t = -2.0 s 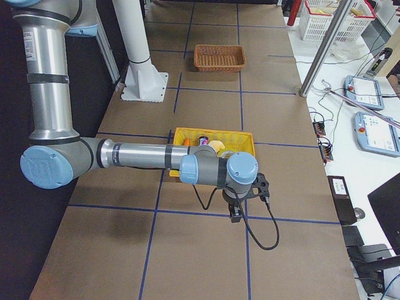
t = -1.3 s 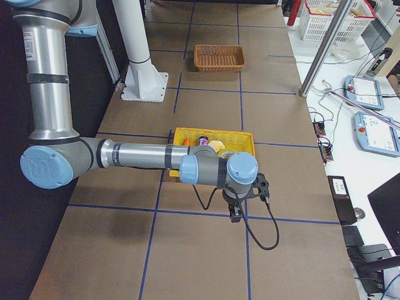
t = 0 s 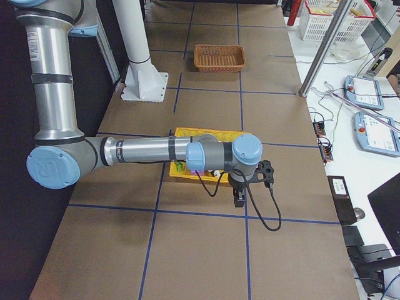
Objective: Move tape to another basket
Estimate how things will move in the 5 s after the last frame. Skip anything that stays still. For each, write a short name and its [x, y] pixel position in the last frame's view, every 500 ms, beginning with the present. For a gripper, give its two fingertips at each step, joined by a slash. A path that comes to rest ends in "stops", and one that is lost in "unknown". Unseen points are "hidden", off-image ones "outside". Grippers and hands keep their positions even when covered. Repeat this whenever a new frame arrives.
yellow tape roll: hidden [229, 161] [229, 161] [229, 161] [229, 161] [229, 161] [229, 161] [229, 161] [234, 147] [243, 125] [243, 104]
robot's left gripper: outside outside outside outside outside outside outside outside outside outside outside/[236, 2]
robot's right gripper: [234, 182]/[236, 205] [246, 157]/[246, 176] [243, 147]/[245, 165] [239, 145]/[243, 162] [235, 148]/[238, 164] [230, 156]/[233, 171] [229, 159]/[231, 173] [230, 165]/[231, 169] [236, 159]/[237, 163] [246, 134]/[247, 138] [240, 109]/[240, 113]

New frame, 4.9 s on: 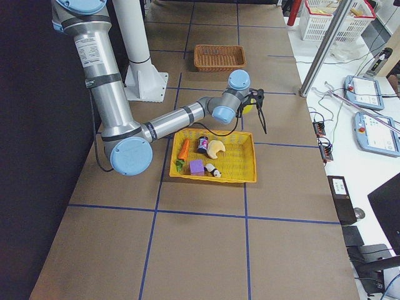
yellow tape roll: [244, 106] [236, 92] [227, 77] [218, 64] [210, 53] [201, 43] [193, 34] [192, 33] stops
robot's left gripper: outside/[236, 0] [233, 13]/[234, 15] [224, 27]/[228, 25] [218, 25]/[224, 19] [213, 23]/[220, 12] [207, 25]/[214, 12] [199, 29]/[207, 16] [197, 30]/[204, 17] [196, 31]/[203, 18] stops
robot's right gripper: [241, 112]/[241, 115] [234, 95]/[233, 99] [224, 81]/[223, 84] [212, 65]/[211, 69] [202, 51]/[201, 55] [195, 45]/[194, 48] [192, 41]/[191, 44] [191, 40]/[190, 44] stops

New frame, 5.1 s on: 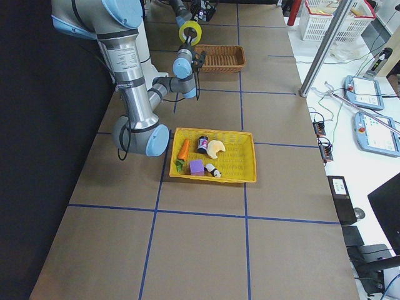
yellow tape roll: [190, 32] [192, 32] [194, 31] [198, 29] [203, 29] [209, 33] [215, 38] [217, 42] [217, 46] [220, 52] [224, 60]
robot's left gripper: [194, 32]/[201, 20] [196, 29]/[198, 26] [196, 28]/[197, 25] [200, 25]/[202, 22] [212, 30]/[213, 28] [219, 37]/[220, 36] [220, 42]/[221, 43] [218, 49]/[218, 50] [219, 51]/[219, 53] [220, 51]/[221, 54] [221, 42]/[223, 49]
robot's right gripper: [189, 40]/[188, 43] [190, 35]/[186, 48] [190, 34]/[186, 49] [199, 39]/[194, 55] [226, 57]/[221, 74] [241, 85]/[238, 102] [247, 115]/[249, 132] [247, 138]/[255, 155] [245, 156]/[255, 174] [242, 170]/[252, 189] [239, 175]/[247, 195]

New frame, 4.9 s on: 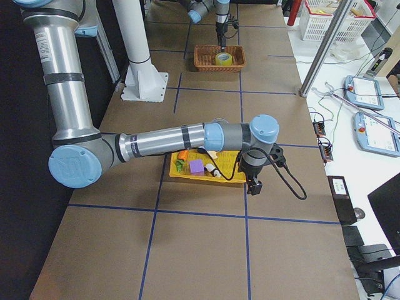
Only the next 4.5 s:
robot's left gripper: [221, 44]/[223, 50] [224, 28]/[225, 35] [228, 14]/[227, 22] outside/[229, 4] outside outside outside stops
robot's right gripper: [240, 174]/[248, 194] [232, 184]/[238, 206] [220, 192]/[223, 215] [221, 193]/[222, 216] stops

